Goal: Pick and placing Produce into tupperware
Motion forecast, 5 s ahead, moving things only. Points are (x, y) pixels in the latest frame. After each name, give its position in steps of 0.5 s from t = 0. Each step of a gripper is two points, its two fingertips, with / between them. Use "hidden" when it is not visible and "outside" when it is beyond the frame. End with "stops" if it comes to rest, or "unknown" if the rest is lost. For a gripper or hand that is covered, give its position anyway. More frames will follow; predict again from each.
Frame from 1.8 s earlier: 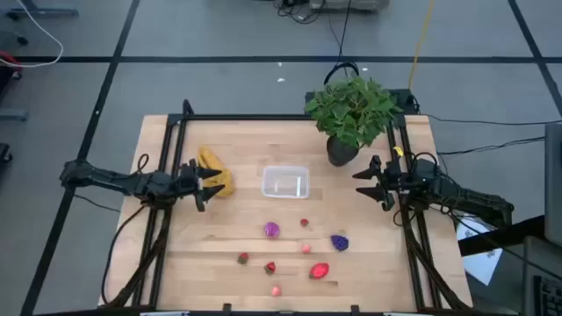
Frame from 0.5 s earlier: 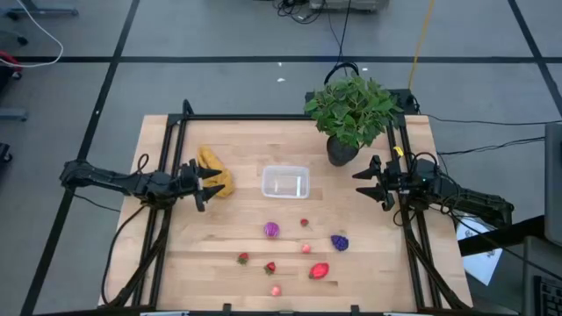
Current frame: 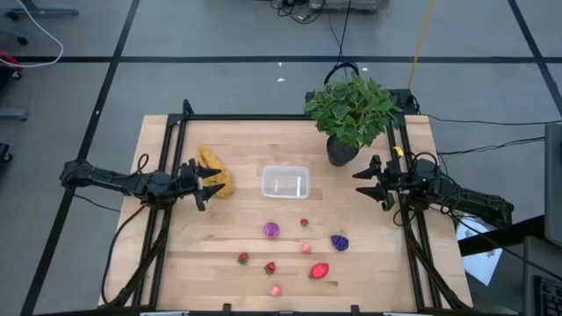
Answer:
robot's left gripper: (222, 172)/(225, 185) (222, 172)/(225, 185) (221, 173)/(222, 187) (226, 190)/(227, 207) (227, 197)/(233, 216) (231, 205)/(237, 223) (231, 205)/(238, 223) (230, 194)/(238, 211) stops
robot's right gripper: (354, 189)/(351, 178) (358, 185)/(354, 175) (367, 196)/(359, 184) (393, 218)/(382, 203) (365, 222)/(357, 204) (351, 257)/(345, 237) (343, 261)/(342, 244) (352, 247)/(359, 234) (355, 246)/(363, 236) (342, 247)/(349, 236) (337, 241)/(344, 230)

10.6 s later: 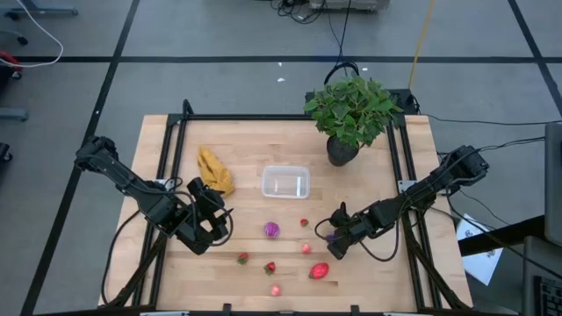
dark purple toy grapes: (335, 241) (322, 247) (310, 240) (303, 226) (290, 213) (287, 197) (284, 187) (287, 179) (294, 180) (295, 181) hidden
robot's left gripper: (225, 192)/(234, 208) (225, 192)/(234, 208) (224, 192)/(233, 208) (215, 185)/(224, 201) (200, 173)/(212, 187) stops
robot's right gripper: (331, 247)/(338, 239) (320, 253)/(324, 244) (306, 247)/(306, 234) (303, 235)/(302, 219) (289, 221)/(291, 205) (287, 199)/(292, 185) (282, 196)/(288, 183) (286, 184)/(294, 172) (291, 186)/(300, 175) stops

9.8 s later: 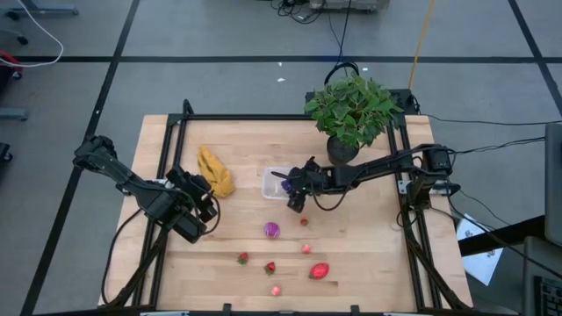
robot's left gripper: (202, 176)/(213, 190) (202, 176)/(213, 190) (202, 176)/(213, 190) (203, 179)/(214, 192) (232, 200)/(239, 217) (252, 224)/(254, 242) (265, 220)/(267, 237) (270, 224)/(271, 241) (270, 222)/(271, 238) stops
robot's right gripper: (287, 191)/(293, 180) (287, 192)/(294, 178) (282, 192)/(288, 176) (283, 225)/(284, 205) (297, 260)/(294, 239) (301, 253)/(299, 232) (298, 244)/(297, 222) (298, 242)/(296, 220) (295, 235)/(294, 213) stops

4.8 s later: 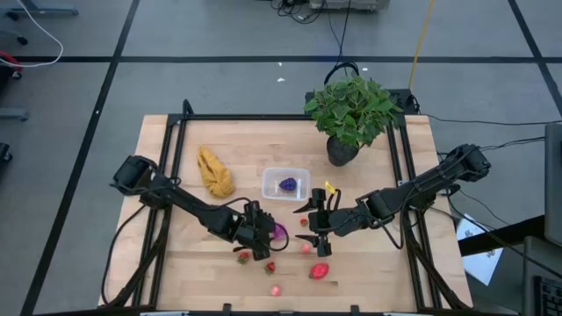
robot's right gripper: (295, 234)/(294, 213) (295, 234)/(294, 213) (295, 234)/(294, 213) (295, 235)/(294, 213) (295, 235)/(294, 213) (295, 235)/(294, 213) (295, 235)/(294, 213) (299, 217)/(301, 195) (303, 213)/(305, 190) (306, 209)/(308, 185) (306, 210)/(308, 186)

